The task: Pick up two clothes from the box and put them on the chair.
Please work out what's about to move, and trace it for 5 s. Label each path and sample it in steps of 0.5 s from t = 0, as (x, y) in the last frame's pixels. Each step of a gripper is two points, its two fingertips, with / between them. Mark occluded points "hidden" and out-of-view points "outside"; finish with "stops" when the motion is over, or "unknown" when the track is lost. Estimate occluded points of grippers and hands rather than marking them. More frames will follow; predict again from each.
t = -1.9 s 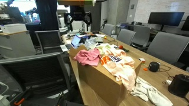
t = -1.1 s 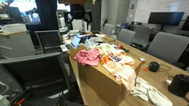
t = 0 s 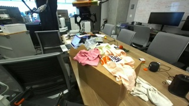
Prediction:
pink cloth: (88, 57) (88, 57) (88, 57) (88, 57) (89, 57) (89, 57) (89, 57) (88, 57) (88, 56) (89, 55) (85, 51)
gripper: (93, 28)/(81, 30) (95, 37)/(84, 35) (91, 41)/(81, 38) (91, 48)/(81, 46) (91, 54)/(82, 51) (95, 52)/(87, 51) (95, 52)/(87, 51) (91, 57)/(83, 55) (89, 58)/(84, 56) (87, 56)/(86, 55) (88, 46)/(87, 45)

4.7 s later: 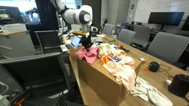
pink cloth: (89, 54) (82, 48) (75, 41) (68, 35) (63, 38) (58, 40) (50, 43) (41, 46) (32, 49) (36, 52) (38, 52)
gripper: (87, 52)/(86, 52) (87, 40)/(86, 40) (79, 33)/(78, 33) (69, 30)/(67, 30) (65, 29)/(64, 29) (59, 34)/(57, 34) (43, 42)/(41, 42) (31, 41)/(28, 42) (29, 43)/(27, 44) (35, 47)/(33, 48) (37, 46)/(35, 47)

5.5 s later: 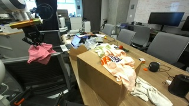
gripper: (42, 48)/(40, 49) (43, 52)/(41, 53) (43, 52)/(41, 53) (43, 50)/(41, 50) (45, 50)/(39, 52) (48, 47)/(36, 51) (54, 39)/(41, 42) (68, 37)/(55, 39) (84, 44)/(73, 45) (97, 51)/(86, 50) (107, 49)/(96, 47)

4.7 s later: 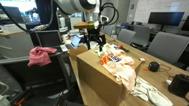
peach printed shirt: (120, 67) (120, 67) (120, 67) (120, 67) (121, 67) (121, 68) (119, 67) (116, 65) (109, 59) (99, 49) (90, 38)
gripper: (101, 51)/(90, 50) (110, 49)/(99, 47) (113, 57)/(103, 54) (114, 66)/(105, 62) (118, 66)/(109, 62) (119, 65)/(110, 62) (115, 65)/(111, 64) (109, 62)/(108, 61) (102, 52)/(101, 52) (96, 41)/(95, 41) (87, 27)/(86, 28)

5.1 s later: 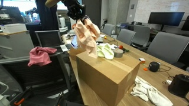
peach printed shirt: (87, 35) (71, 27) (53, 28) (39, 31) (28, 29) (22, 29) (19, 33) (20, 35) (27, 42) (28, 48) (26, 49)
gripper: (84, 24)/(83, 24) (68, 15)/(67, 16) (50, 15)/(48, 16) (38, 18)/(36, 18) (27, 15)/(24, 16) (18, 16)/(16, 16) (15, 19)/(13, 20) (17, 23)/(15, 23) (25, 31)/(23, 32) (28, 39)/(26, 40) (24, 41)/(22, 42)

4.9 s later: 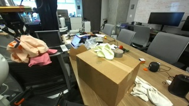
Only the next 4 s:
peach printed shirt: (27, 49) (23, 50) (23, 52) (24, 54) stops
gripper: (26, 41)/(24, 42) (19, 42)/(16, 43) (20, 46)/(18, 47) (23, 51)/(21, 51) (25, 50)/(20, 52) (29, 47)/(15, 52) (29, 47)/(14, 52) (30, 40)/(14, 45) (32, 29)/(17, 33)

